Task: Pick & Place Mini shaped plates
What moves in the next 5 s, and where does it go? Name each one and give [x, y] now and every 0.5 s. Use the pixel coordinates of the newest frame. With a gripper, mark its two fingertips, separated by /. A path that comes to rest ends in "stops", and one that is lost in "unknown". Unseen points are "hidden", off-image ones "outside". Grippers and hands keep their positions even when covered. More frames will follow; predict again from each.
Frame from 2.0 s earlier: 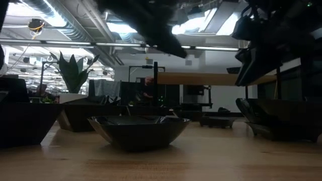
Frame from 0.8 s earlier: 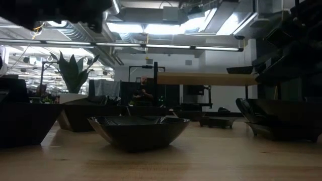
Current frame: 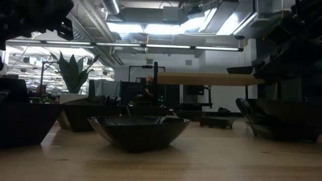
robot's left gripper: [72, 3]/[72, 3] [68, 10]/[68, 10] [71, 29]/[71, 29] [71, 30]/[71, 30] [71, 30]/[71, 30] [79, 36]/[79, 36] [80, 36]/[79, 36] [80, 36]/[80, 36] [82, 35]/[82, 35] [88, 45]/[88, 45] [90, 49]/[90, 49]
robot's right gripper: [263, 76]/[255, 80] [255, 58]/[248, 64] [262, 46]/[250, 54] [279, 45]/[264, 55] outside/[321, 33] outside outside outside outside outside outside/[321, 112]

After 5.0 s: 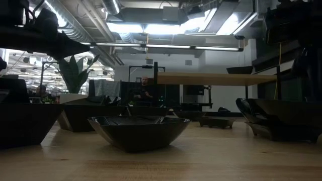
black oval mini plate: [294, 113] [295, 113] [297, 113] [300, 114] [302, 116] [294, 75] [226, 41] [208, 42] [190, 43] [179, 55] [175, 63]
black teardrop mini plate: [273, 112] [273, 112] [273, 112] [268, 111] [263, 111] [228, 110] stops
black footed square mini plate: [284, 132] [284, 132] [284, 132] [281, 132] [279, 132] [240, 127] stops
black footed square mini plate: [217, 122] [217, 122] [217, 122] [217, 122] [217, 122] [207, 122] stops
robot's right gripper: outside/[321, 112] outside/[317, 118] outside outside/[321, 130] outside [301, 90]/[301, 90] [223, 49]/[223, 50] [186, 30]/[186, 31] [189, 44]/[190, 44] [190, 58]/[190, 59] [185, 67]/[186, 67]

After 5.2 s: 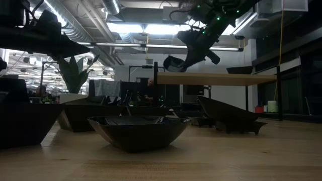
robot's right gripper: [185, 69]/[185, 70] [183, 70]/[184, 71] [182, 69]/[185, 70] [175, 51]/[177, 52] [178, 48]/[179, 49] [187, 55]/[187, 55] [194, 77]/[193, 77] [194, 81]/[194, 81] [193, 97]/[189, 93] [192, 113]/[188, 108] [194, 121]/[191, 117]

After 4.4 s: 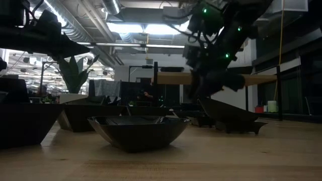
black curved mini dish: [190, 116] [190, 116] [190, 116] [185, 109] [192, 86] [195, 41] [177, 25] [172, 38] [171, 51] [172, 54] [173, 57]
robot's right gripper: [191, 109]/[187, 104] [194, 122]/[191, 117] [192, 119]/[191, 118] [186, 106]/[186, 106] [195, 80]/[195, 80] [198, 35]/[198, 35] [177, 17]/[177, 17] [172, 37]/[172, 37] [170, 43]/[170, 43] [176, 56]/[176, 56] [179, 59]/[179, 59]

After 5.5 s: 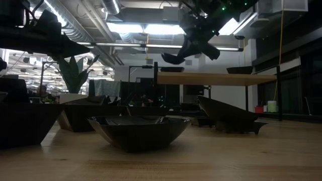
black curved mini dish: [173, 59] [173, 66] [173, 67] [173, 67] [173, 67] [173, 67] [173, 67] [173, 67] [174, 66] [178, 54] [179, 53]
robot's right gripper: [178, 60]/[178, 60] [179, 63]/[178, 60] [186, 53]/[187, 52] [178, 52]/[179, 52] [176, 60]/[175, 59] [174, 64]/[174, 62] [171, 66]/[171, 64] [170, 67]/[170, 65] [170, 64]/[170, 64] [178, 47]/[178, 47] [183, 50]/[183, 50]

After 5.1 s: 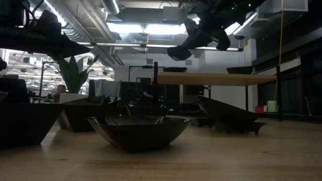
black curved mini dish: [179, 53] [176, 57] [174, 61] [175, 64] [175, 67] stops
robot's right gripper: [183, 50]/[182, 50] [179, 53]/[178, 52] [178, 57]/[177, 56] [177, 56]/[176, 56] [184, 58]/[185, 58] [190, 69]/[191, 69] [190, 76]/[190, 76] [185, 73]/[185, 73] [176, 61]/[176, 61] [169, 60]/[169, 60] [170, 62]/[170, 61]

